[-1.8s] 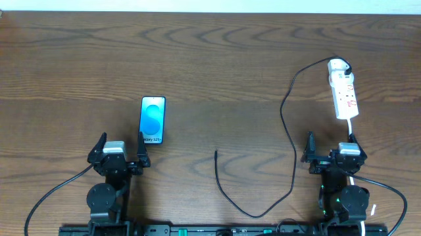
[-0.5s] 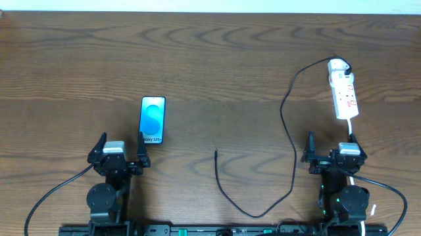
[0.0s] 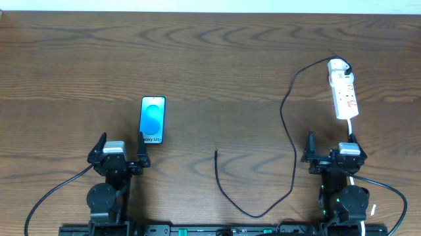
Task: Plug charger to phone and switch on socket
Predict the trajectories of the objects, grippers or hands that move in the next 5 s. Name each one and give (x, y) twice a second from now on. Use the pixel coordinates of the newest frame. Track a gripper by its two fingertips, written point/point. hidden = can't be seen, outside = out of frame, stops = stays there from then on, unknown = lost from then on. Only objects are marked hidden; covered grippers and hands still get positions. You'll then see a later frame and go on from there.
robot's left gripper: (107, 133)/(141, 134) (107, 133)/(141, 134) (107, 133)/(141, 134) (107, 133)/(141, 134) (107, 133)/(141, 134) (107, 133)/(141, 134) (107, 133)/(141, 133) (104, 129)/(140, 130) (105, 109)/(140, 111) (117, 110)/(148, 108) (124, 119)/(153, 115)

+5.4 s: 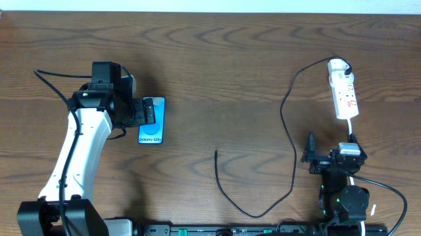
robot's left gripper: (124, 118)/(154, 115) (127, 119)/(158, 118) (126, 116)/(157, 116) (129, 117)/(159, 116) (130, 114)/(160, 113) (133, 116)/(162, 116) (137, 112)/(166, 114) (139, 118)/(167, 120) (139, 112)/(167, 114) stops

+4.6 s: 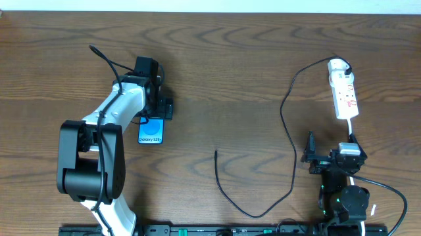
robot's left gripper: (139, 112)/(167, 114) (139, 114)/(167, 116) (139, 117)/(167, 119) (140, 117)/(168, 119) (140, 120)/(168, 122) stops

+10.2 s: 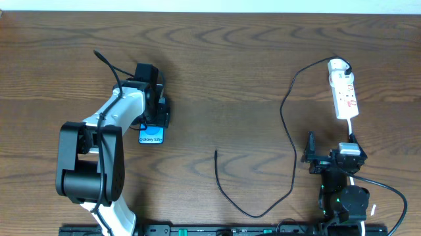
blue-screen smartphone: (153, 120) (150, 108) (147, 106) (148, 112) (147, 123) stops
robot's left gripper: (143, 121)/(164, 123) (139, 108)/(161, 110) (137, 106)/(160, 107) (137, 109)/(160, 110) (144, 121)/(159, 122) (151, 123)/(152, 123) (142, 122)/(161, 123) (140, 121)/(164, 124) (136, 116)/(164, 121) stops

